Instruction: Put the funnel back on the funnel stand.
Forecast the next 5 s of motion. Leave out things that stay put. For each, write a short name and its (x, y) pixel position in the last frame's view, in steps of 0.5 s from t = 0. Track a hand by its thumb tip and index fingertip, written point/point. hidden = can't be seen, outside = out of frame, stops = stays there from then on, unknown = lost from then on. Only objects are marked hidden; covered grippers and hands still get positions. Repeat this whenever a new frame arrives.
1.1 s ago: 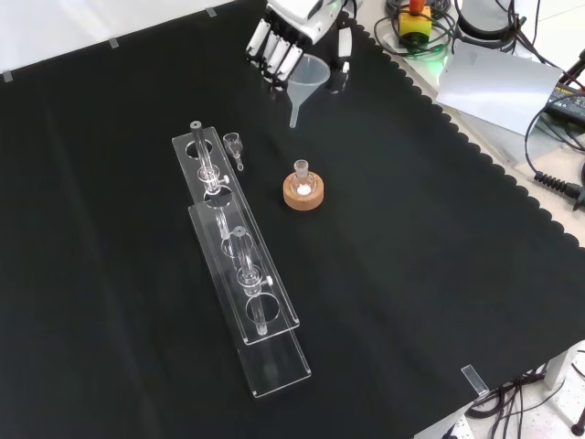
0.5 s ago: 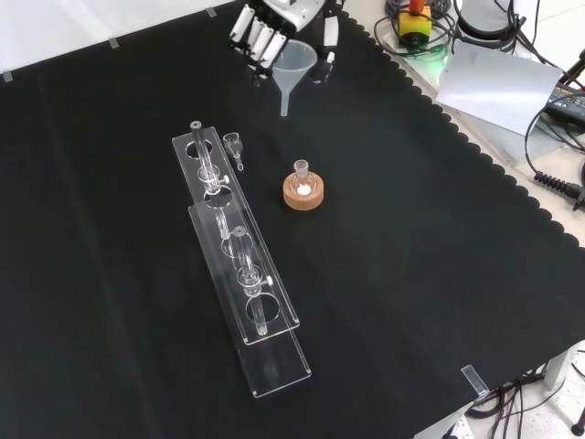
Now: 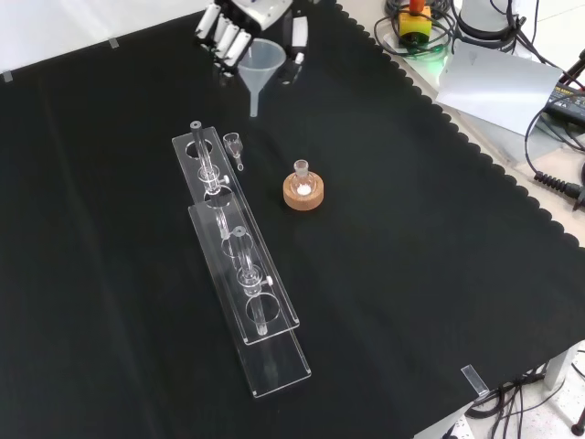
translucent plastic funnel: (259, 69) (213, 74) (181, 89) (179, 98) (182, 96) (185, 93) (191, 92) (195, 90) (190, 89) (186, 91) (184, 97)
five-fingered robot hand: (286, 80)/(225, 81) (243, 86)/(176, 86) (211, 101)/(144, 102) (207, 110)/(142, 114) (209, 111)/(146, 116) (211, 112)/(149, 118) (217, 113)/(155, 119) (219, 112)/(156, 116) (212, 110)/(148, 110) (208, 113)/(146, 113) (207, 119)/(145, 119)

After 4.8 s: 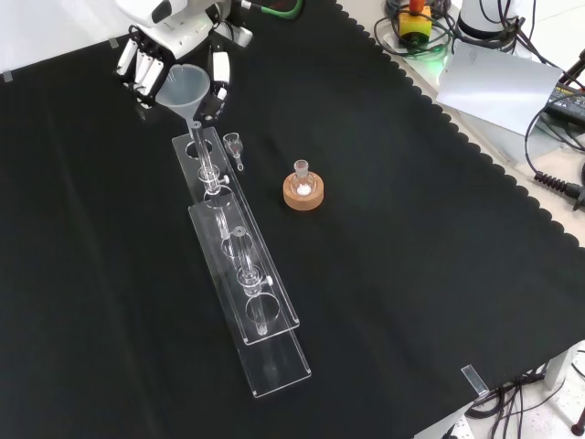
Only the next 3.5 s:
translucent plastic funnel: (185, 95) (184, 100) (185, 105) (185, 109) (184, 122) (189, 137) (193, 141) (196, 140)
five-fingered robot hand: (207, 117)/(144, 117) (207, 122)/(145, 122) (207, 125)/(145, 128) (209, 128)/(143, 132) (213, 130)/(137, 136) (217, 131)/(130, 138) (220, 124)/(128, 129) (236, 95)/(143, 90)

